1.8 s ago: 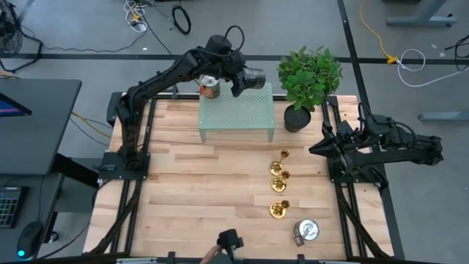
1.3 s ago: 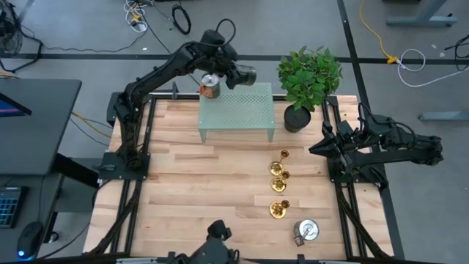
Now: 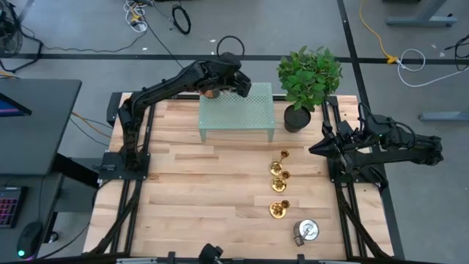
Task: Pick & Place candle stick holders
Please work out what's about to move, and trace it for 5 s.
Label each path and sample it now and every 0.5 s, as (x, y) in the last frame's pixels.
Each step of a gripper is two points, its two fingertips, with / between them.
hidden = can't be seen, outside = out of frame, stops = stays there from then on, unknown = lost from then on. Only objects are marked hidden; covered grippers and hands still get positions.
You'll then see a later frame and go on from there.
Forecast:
robot's left gripper: (231, 76)/(247, 84) (233, 76)/(249, 83) (239, 80)/(252, 92) (247, 109)/(249, 128) (245, 141)/(244, 160) (237, 151)/(237, 172) (228, 160)/(231, 180) (225, 164)/(232, 184) (226, 165)/(232, 184) (227, 165)/(234, 185) (228, 168)/(235, 188)
robot's right gripper: (309, 152)/(309, 150) (309, 152)/(309, 150) (309, 152)/(309, 150) (309, 152)/(309, 150) (309, 152)/(309, 150) (311, 149)/(310, 147) (308, 165)/(307, 163) (304, 201)/(303, 199) (313, 231)/(312, 231) (314, 252)/(314, 252) (318, 245)/(318, 245)

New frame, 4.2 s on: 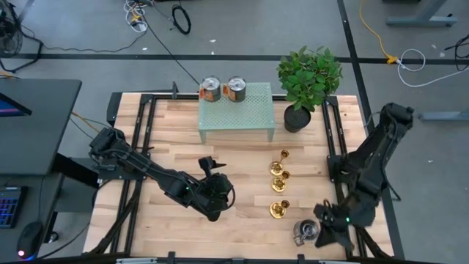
robot's left gripper: (226, 165)/(233, 185) (228, 165)/(234, 185) (229, 168)/(235, 188) (229, 169)/(235, 190) (229, 170)/(234, 191) (229, 170)/(234, 191) (229, 170)/(234, 191) (230, 170)/(235, 191) (230, 171)/(235, 191) (231, 171)/(236, 191) (234, 174)/(239, 195)
robot's right gripper: (318, 250)/(318, 249) (315, 250)/(314, 250) (322, 246)/(322, 246) (318, 243)/(318, 242) (309, 238)/(311, 229) (311, 246)/(313, 226) (309, 245)/(312, 225) (310, 244)/(313, 224) (309, 241)/(311, 221) (309, 234)/(312, 213) (307, 234)/(310, 214)

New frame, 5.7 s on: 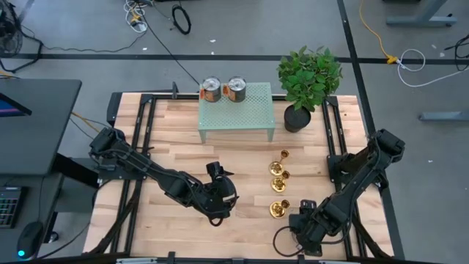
robot's right gripper: (303, 245)/(301, 224) (304, 243)/(303, 222) (302, 239)/(303, 218) (305, 243)/(306, 221) (306, 245)/(307, 223) (306, 245)/(307, 223) (307, 248)/(308, 226) (307, 245)/(309, 223) (307, 240)/(309, 218) stops

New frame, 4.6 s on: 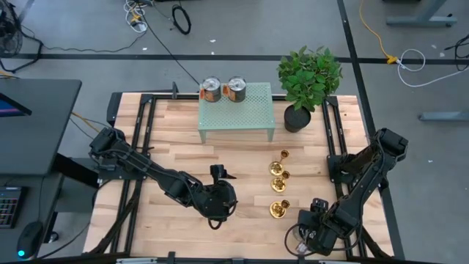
silver candle holder with tag: (309, 233) (309, 233) (309, 233) (308, 230) (306, 227) stops
robot's right gripper: (307, 238)/(310, 216) (307, 238)/(310, 217) (306, 238)/(310, 217) (305, 233)/(310, 212) (306, 231)/(310, 211) (306, 232)/(311, 211) (306, 233)/(311, 212) (306, 234)/(312, 214) (304, 235)/(311, 215) (303, 233)/(310, 214) (299, 230)/(306, 211)

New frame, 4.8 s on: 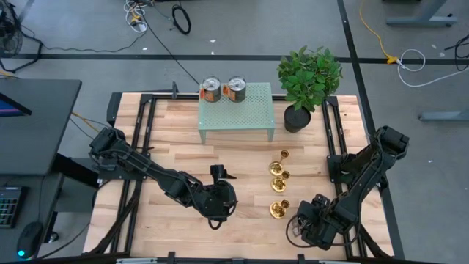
silver candle holder with tag: (304, 225) (304, 225) (304, 225) (303, 225) (306, 222) (308, 207) (302, 192) (284, 186) (259, 182) (255, 154) (258, 128)
robot's right gripper: (301, 231)/(308, 212) (300, 230)/(306, 211) (301, 231)/(307, 212) (301, 229)/(306, 213) (302, 229)/(308, 214) (309, 217)/(316, 201) (303, 198)/(312, 181) (284, 198)/(295, 181) (254, 192)/(269, 175) (244, 154)/(262, 144) (252, 131)/(270, 124)

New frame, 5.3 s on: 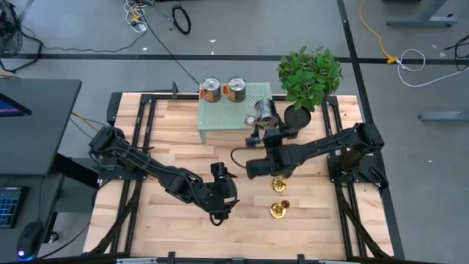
silver candle holder with tag: (265, 114) (269, 104) (261, 100) (259, 96) stops
robot's right gripper: (257, 117)/(275, 114) (260, 108)/(278, 106) (250, 103)/(267, 99) (250, 97)/(266, 93) stops

